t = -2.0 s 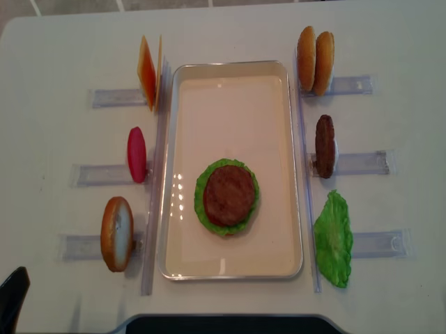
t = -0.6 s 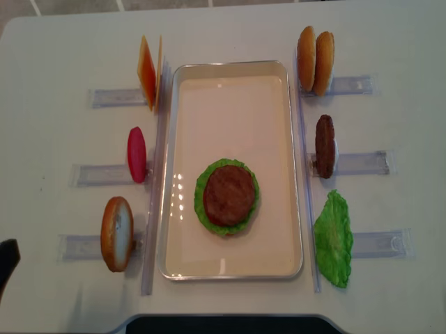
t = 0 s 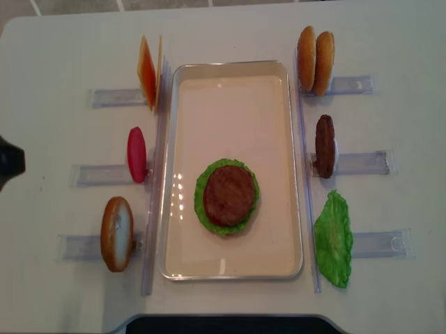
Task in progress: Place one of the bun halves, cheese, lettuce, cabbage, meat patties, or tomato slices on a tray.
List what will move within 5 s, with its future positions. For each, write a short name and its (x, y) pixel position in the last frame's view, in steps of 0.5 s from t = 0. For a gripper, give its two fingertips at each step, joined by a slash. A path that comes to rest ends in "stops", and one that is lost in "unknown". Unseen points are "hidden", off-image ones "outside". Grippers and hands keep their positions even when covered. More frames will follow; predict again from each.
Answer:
black robot gripper: (0, 174)/(24, 166) (18, 114)/(48, 107) (36, 54)/(71, 49) (57, 17)/(93, 12) (70, 19)/(104, 14) (89, 20)/(122, 16) (131, 34)/(164, 29) (147, 50)/(179, 45) (151, 60)/(183, 56) (152, 63)/(182, 59) (152, 63)/(180, 60)

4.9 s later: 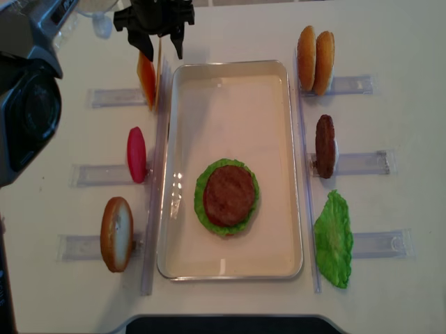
orange cheese slice: (159, 73) (159, 73) (160, 77) (159, 76) (159, 75) (160, 68) (166, 54) (177, 57) (196, 82) (214, 108) (222, 152)
black robot gripper: (152, 63)/(181, 59) (151, 68)/(175, 66) (159, 69)/(174, 68) (160, 67)/(171, 66) (161, 65)/(168, 65) (160, 56)/(166, 55) (161, 41)/(167, 40) (169, 45)/(176, 43) (187, 72)/(193, 70) (205, 99)/(210, 97) (212, 148)/(218, 145)

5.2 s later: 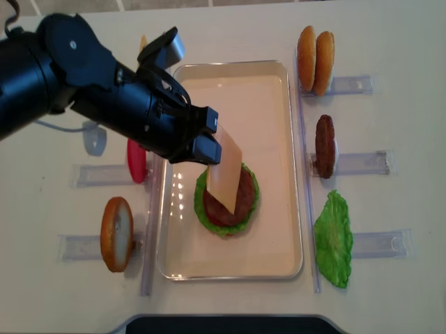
orange cheese slice: (224, 168) (235, 171) (240, 177) (238, 183) (235, 183) (232, 185) (229, 187) (228, 191) stops
black robot gripper: (214, 165)/(220, 161) (224, 170)/(229, 165) (228, 176)/(233, 172) (225, 181)/(232, 176) (221, 181)/(227, 177) (216, 183)/(222, 178) (212, 185)/(218, 180) (201, 185)/(223, 180) (180, 181)/(209, 181) (141, 169)/(175, 180) (128, 146)/(164, 159)

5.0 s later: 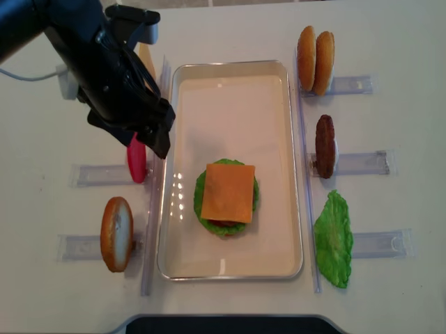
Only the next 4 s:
black robot gripper: (128, 146)/(164, 159) (79, 127)/(117, 130) (22, 129)/(61, 121) (5, 131)/(43, 121) (0, 167)/(23, 157) (0, 231)/(24, 223) (0, 264)/(29, 257) (0, 266)/(22, 259) (0, 268)/(14, 262)

